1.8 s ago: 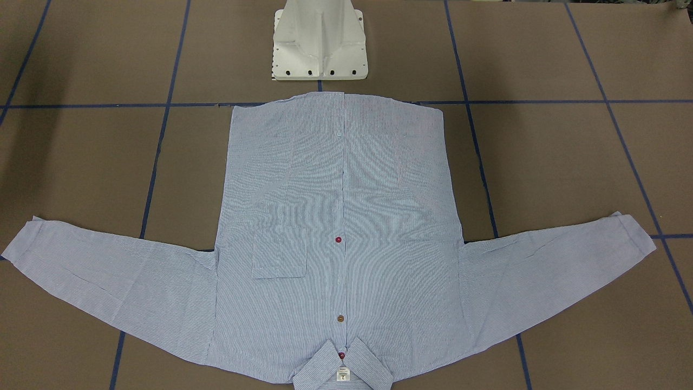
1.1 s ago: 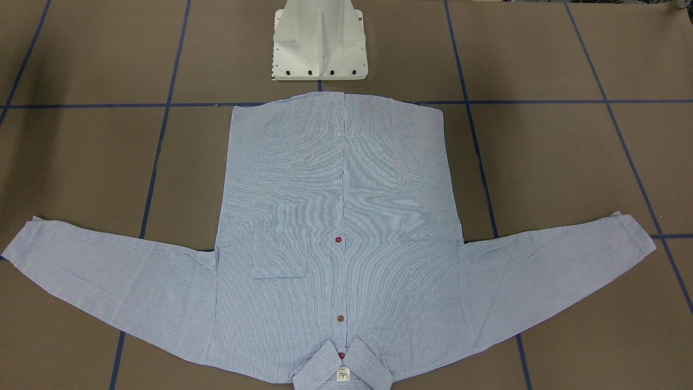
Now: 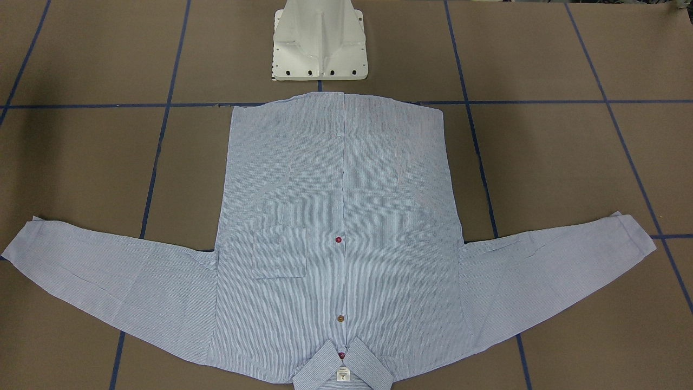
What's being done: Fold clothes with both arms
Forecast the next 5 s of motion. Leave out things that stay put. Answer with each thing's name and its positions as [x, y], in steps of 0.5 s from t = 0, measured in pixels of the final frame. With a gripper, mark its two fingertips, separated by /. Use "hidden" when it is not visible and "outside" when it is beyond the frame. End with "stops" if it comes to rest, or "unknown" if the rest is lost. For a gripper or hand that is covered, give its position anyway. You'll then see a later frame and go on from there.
light blue striped shirt: [337, 251] [337, 251] [337, 251] [337, 251] [337, 251] [337, 251] [341, 251] [346, 251] [350, 251] [358, 249] [366, 246]
robot's right gripper: outside outside [20, 227]/outside [33, 224]/outside [43, 221]/[11, 224] [43, 223]/[19, 225] [35, 226]/[35, 226] [40, 228]/[40, 228] [113, 247]/[113, 247] [258, 242]/[258, 242] [376, 229]/[376, 229]

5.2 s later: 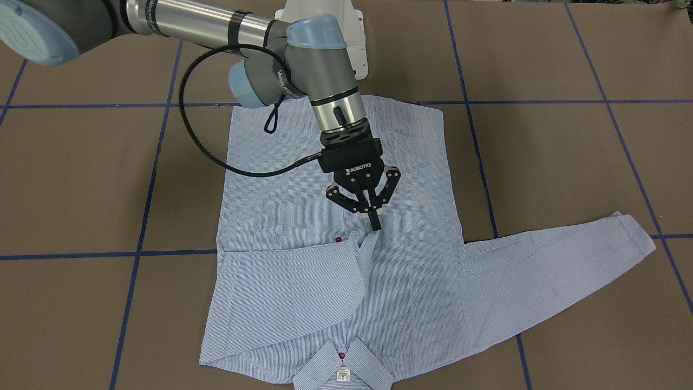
robot's left gripper: outside outside outside outside outside outside outside/[658, 208] [671, 222]/[636, 217] [661, 223]/[626, 217] [654, 227]/[619, 221] [646, 228]/[612, 222]
robot's right gripper: [390, 226]/[390, 226] [405, 219]/[388, 223] [414, 215]/[369, 218] [356, 239]/[307, 244] [312, 250]/[262, 257] [182, 217]/[123, 230] [94, 203]/[30, 220] [82, 200]/[18, 218] stops

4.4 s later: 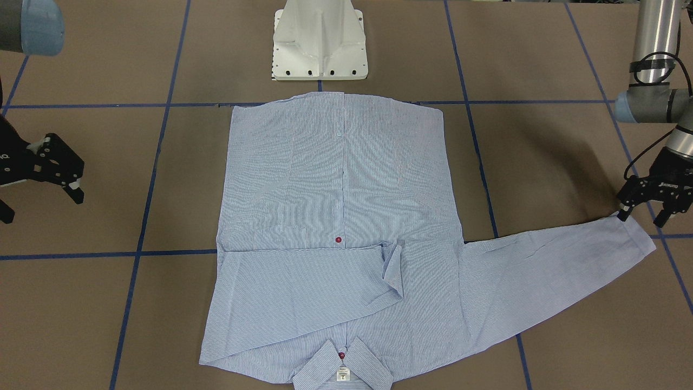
light blue striped shirt: [369, 245] [369, 245] [369, 245] [369, 245] [368, 245] [366, 245] [365, 245] [356, 244] [347, 242] [342, 242] [340, 242]
robot's left gripper: [655, 226]/[621, 221] [647, 228]/[613, 222] [642, 228]/[609, 222] [637, 228]/[609, 223] [629, 227]/[615, 225] [614, 225]/[614, 225] [585, 223]/[585, 223] [529, 253]/[529, 253] [405, 250]/[405, 250] [324, 227]/[323, 227] [288, 214]/[284, 213]
robot's right gripper: [80, 201]/[16, 219] [80, 201]/[16, 219] [80, 201]/[16, 219] [81, 198]/[16, 217] [81, 196]/[16, 215] [81, 195]/[16, 214] [81, 195]/[16, 214] [84, 195]/[20, 213] [87, 194]/[23, 212] [87, 194]/[24, 212] [92, 193]/[29, 211]

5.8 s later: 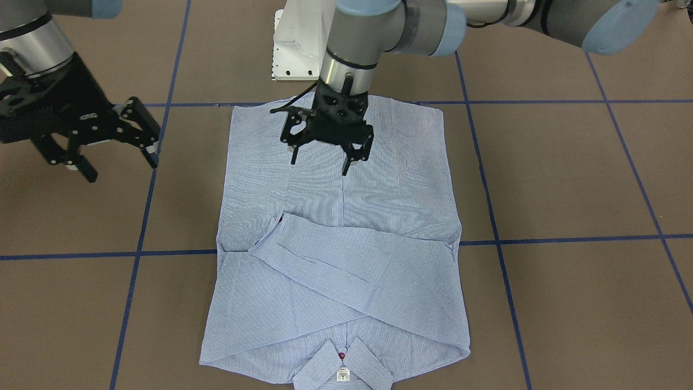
robot's left gripper: [343, 173]/[297, 162] [417, 115]/[374, 99] [459, 86]/[420, 72] [442, 83]/[408, 77] [435, 99]/[403, 96] [439, 108]/[409, 106] [444, 114]/[416, 113] [445, 116]/[419, 116] [445, 117]/[420, 116] [440, 118]/[425, 118] [435, 118]/[429, 118]
robot's right gripper: [155, 165]/[99, 179] [214, 114]/[168, 122] [225, 79]/[184, 83] [231, 74]/[191, 78] stops

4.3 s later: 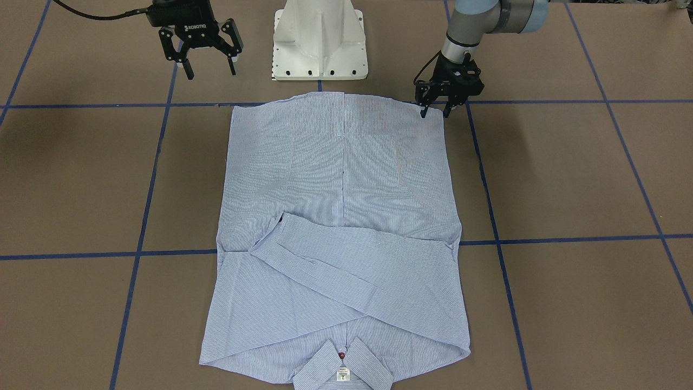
light blue striped shirt: [338, 242] [338, 242] [338, 242] [338, 242] [338, 242] [338, 242] [338, 242] [338, 242] [338, 242] [337, 239] [333, 226]
robot's left gripper: [444, 117]/[422, 117] [438, 118]/[427, 118] [432, 118]/[432, 118] [430, 116]/[429, 116] [428, 115]/[428, 115] [427, 114]/[426, 114] [426, 114]/[426, 114] [425, 113]/[425, 113] [425, 113]/[425, 113] [424, 112]/[423, 112] [418, 96]/[417, 96]
robot's right gripper: [234, 75]/[194, 79] [234, 76]/[194, 80] [234, 76]/[194, 80] [236, 78]/[197, 82] [245, 92]/[212, 94] [240, 104]/[227, 104] [243, 107]/[229, 107] [242, 113]/[228, 113] [239, 116]/[231, 116] [239, 116]/[239, 116] [235, 101]/[235, 101]

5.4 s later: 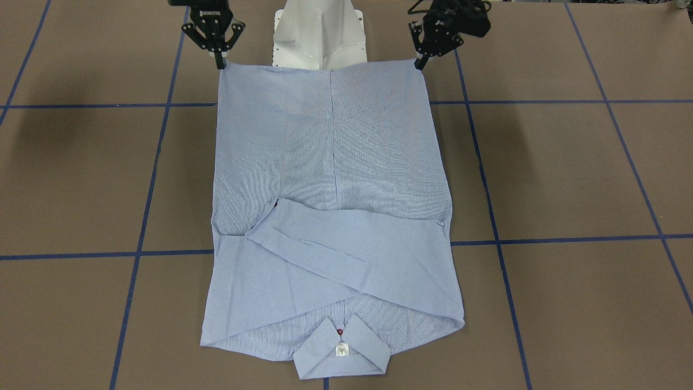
light blue striped shirt: [330, 217] [328, 198] [326, 183] [327, 205] [327, 228] [327, 244] [328, 246] stops
robot's left gripper: [419, 56]/[419, 56] [434, 41]/[434, 41] [442, 98]/[442, 98] [449, 137]/[449, 137] [447, 194]/[447, 194] [448, 256]/[447, 256] [452, 280]/[452, 280] [456, 285]/[455, 285] [463, 289]/[463, 289] [467, 291]/[467, 291] [472, 291]/[462, 290]
robot's right gripper: [217, 57]/[217, 57] [212, 36]/[212, 36] [217, 62]/[217, 62] [226, 111]/[226, 111] [215, 183]/[215, 183] [218, 238]/[218, 237] [212, 265]/[212, 265] [204, 274]/[204, 274] [198, 281]/[197, 281] stops

